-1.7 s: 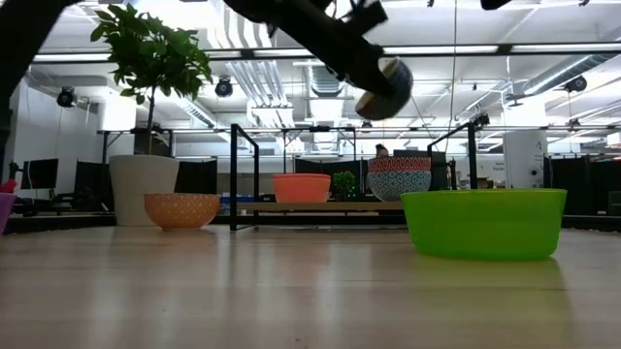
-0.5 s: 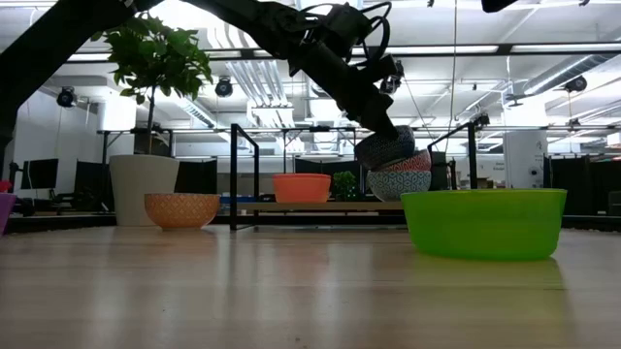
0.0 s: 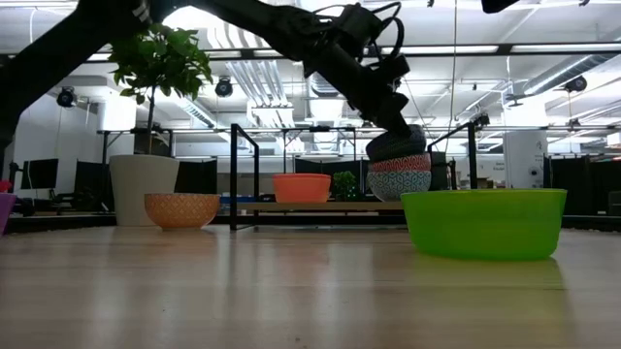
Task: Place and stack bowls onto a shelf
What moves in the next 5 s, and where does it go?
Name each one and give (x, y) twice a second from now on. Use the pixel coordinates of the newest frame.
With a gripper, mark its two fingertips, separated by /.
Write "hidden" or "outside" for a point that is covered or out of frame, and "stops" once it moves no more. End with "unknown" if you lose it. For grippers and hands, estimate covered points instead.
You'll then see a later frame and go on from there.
robot's left gripper: (406, 129)/(408, 130) (401, 122)/(406, 126) (373, 71)/(377, 70) (318, 15)/(320, 8) outside outside (196, 4)/outside (194, 25)/(186, 15) (199, 42)/(193, 35) (203, 59)/(199, 54) (181, 101)/(180, 100)
robot's right gripper: outside outside outside outside (391, 63)/(391, 63) (399, 122)/(399, 122) (397, 129)/(397, 129) (380, 77)/(380, 77) (379, 65)/(379, 65) (379, 63)/(379, 63) (380, 60)/(380, 60)

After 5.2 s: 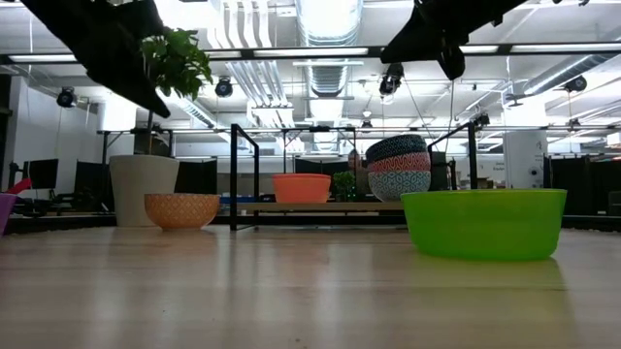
purple plastic bowl: (2, 213) (2, 213) (2, 213) (2, 213) (2, 213) (21, 174) (213, 48) (293, 87) (298, 106) (303, 133) (299, 150)
robot's left gripper: (168, 115)/(168, 115) (107, 102)/(100, 84) outside outside outside outside (206, 23)/(206, 23) (293, 90)/(293, 90) (304, 111)/(304, 111) (306, 140)/(306, 140) (302, 159)/(302, 159)
robot's right gripper: (381, 60)/(381, 60) (386, 66)/(386, 66) (387, 69)/(387, 69) (392, 76)/(392, 76) (392, 76)/(392, 76) (392, 76)/(392, 76) (393, 73)/(393, 73) (429, 58)/(429, 59) (432, 50)/(432, 50) stops

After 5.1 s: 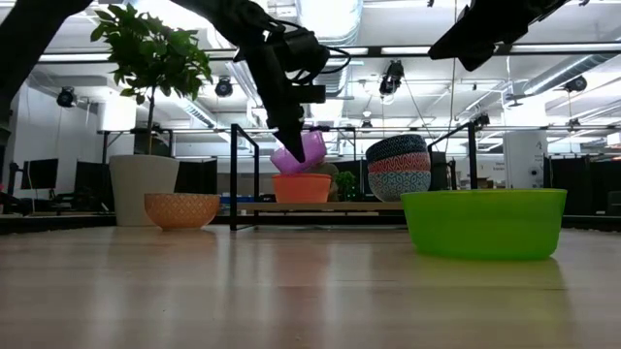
purple plastic bowl: (298, 153) (296, 157) (302, 184) stops
green plastic bowl: (483, 223) (483, 223) (483, 223) (483, 223) (483, 223) (483, 223) (483, 223) (483, 223) (413, 177) (325, 119) (295, 93)
robot's left gripper: (302, 160)/(302, 160) (305, 149)/(306, 151) (304, 141)/(304, 142) (310, 142)/(312, 142) (321, 121)/(321, 117) (282, 46)/(277, 37) (220, 91)/(213, 85) (206, 108)/(200, 106) (187, 74)/(181, 68) (181, 65)/(176, 58) (182, 64)/(177, 58)
robot's right gripper: (433, 54)/(433, 54) (433, 54)/(433, 54) (433, 54)/(433, 54) (433, 54)/(433, 54) (430, 49)/(430, 49) (417, 47)/(416, 47) (435, 88)/(435, 88) (439, 169)/(431, 171) (430, 211)/(427, 211) (353, 157)/(353, 157) (315, 96)/(315, 96)

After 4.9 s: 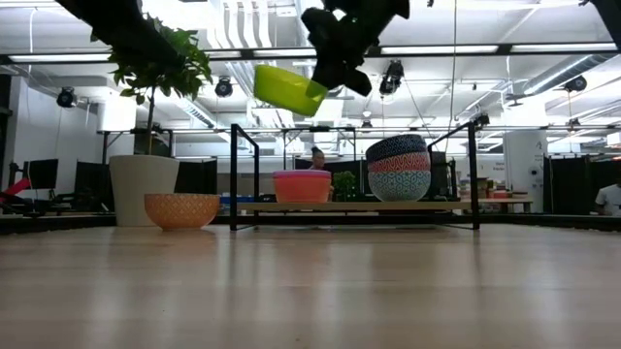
green plastic bowl: (289, 90) (304, 101) (300, 114) (300, 140) (301, 166) (302, 171) (302, 177) stops
orange patterned bowl: (181, 210) (181, 210) (181, 210) (181, 210) (181, 210) (181, 210) (181, 210) (181, 210) (181, 210) (181, 210) (179, 197)
robot's left gripper: (182, 64)/(176, 58) (182, 64)/(176, 58) (188, 56)/(181, 50) (186, 59)/(180, 53) (186, 59)/(180, 53) (186, 59)/(180, 53) (172, 105)/(166, 101) (177, 138)/(175, 140) (181, 177)/(179, 183) (184, 203)/(183, 209) (176, 206)/(176, 206)
robot's right gripper: (310, 98)/(310, 98) (333, 109)/(333, 109) (313, 117)/(313, 117) (319, 148)/(319, 148) (322, 155)/(323, 155) (317, 145)/(325, 149) (284, 115)/(289, 119) (299, 99)/(301, 103) (363, 46)/(360, 53) outside/(396, 4) (415, 0)/(408, 10)

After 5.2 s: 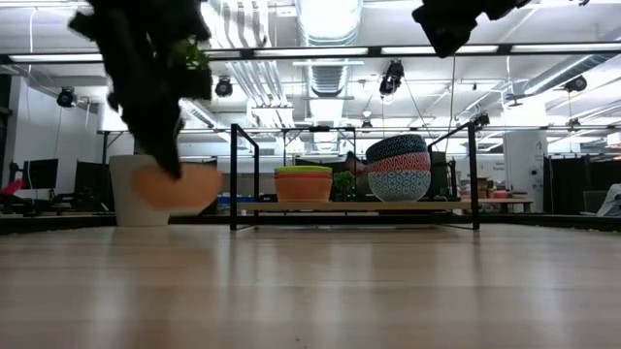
orange patterned bowl: (178, 188) (310, 48) (368, 94) (376, 98) (388, 118) (391, 140) (391, 143) stops
robot's left gripper: (176, 182)/(176, 182) (306, 32)/(306, 32) (368, 85)/(368, 85) (381, 88)/(381, 88) (396, 111)/(396, 111) (395, 122)/(397, 123) (399, 107)/(403, 108) (386, 115)/(389, 115) (369, 128)/(371, 129) (370, 132)/(372, 132) (331, 44)/(331, 42)
robot's right gripper: (423, 4)/(416, 13) outside outside outside outside outside outside outside outside outside outside

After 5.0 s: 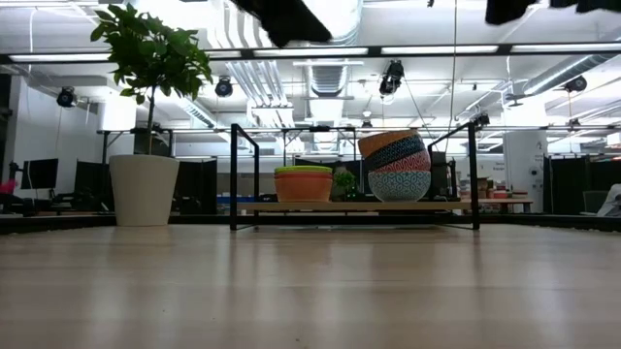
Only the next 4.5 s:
robot's left gripper: (331, 44)/(331, 42) outside (161, 30)/(158, 28) (140, 45)/(137, 42) (144, 60)/(141, 57) (145, 64)/(143, 60) (146, 68)/(144, 64) (148, 72)/(146, 69) stops
robot's right gripper: outside (457, 34)/(451, 39) (448, 54)/(444, 58) (478, 48)/(472, 52) (520, 23)/(511, 28) (515, 55)/(506, 60) (504, 73)/(497, 78) stops

